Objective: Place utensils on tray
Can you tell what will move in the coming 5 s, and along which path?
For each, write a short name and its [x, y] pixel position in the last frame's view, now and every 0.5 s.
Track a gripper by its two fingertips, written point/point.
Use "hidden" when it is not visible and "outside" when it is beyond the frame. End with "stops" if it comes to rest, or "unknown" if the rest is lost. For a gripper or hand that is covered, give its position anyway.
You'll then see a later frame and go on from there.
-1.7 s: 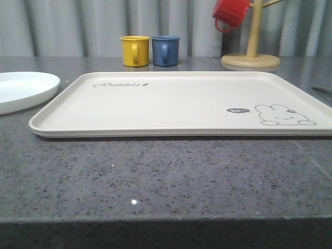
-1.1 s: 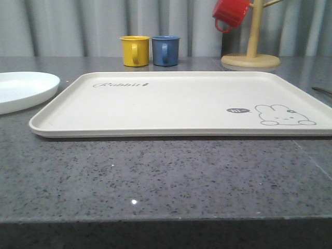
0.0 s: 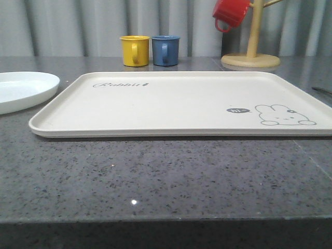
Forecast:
white plate: [5, 92] [5, 92] [5, 92] [5, 92] [5, 92] [6, 93] [17, 94] [58, 97] [99, 100] [130, 102] [130, 102]
robot's left gripper: outside outside outside outside outside outside outside [34, 37]/[35, 37] [89, 76]/[90, 76] [77, 67]/[100, 65] outside

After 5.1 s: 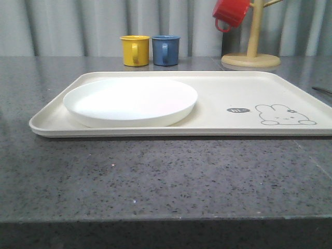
metal fork: [331, 103] [331, 103] [331, 103] [331, 103] [331, 102] [310, 100] [254, 102] [230, 104] stops
robot's right gripper: outside outside outside outside outside outside [239, 81]/[244, 81] [216, 88]/[236, 92] [301, 27]/[329, 24] outside outside

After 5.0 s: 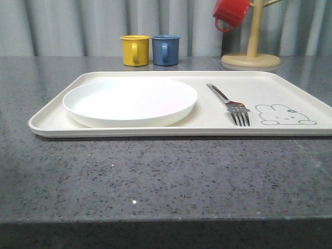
robot's right gripper: outside outside outside outside [277, 86]/[287, 88] [260, 95]/[280, 101] outside outside outside outside outside

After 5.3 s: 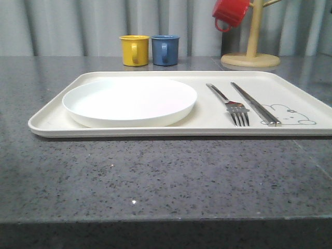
robot's right gripper: outside [291, 74]/[295, 75] [284, 92]/[303, 96] [278, 33]/[298, 36] outside outside outside outside outside outside outside

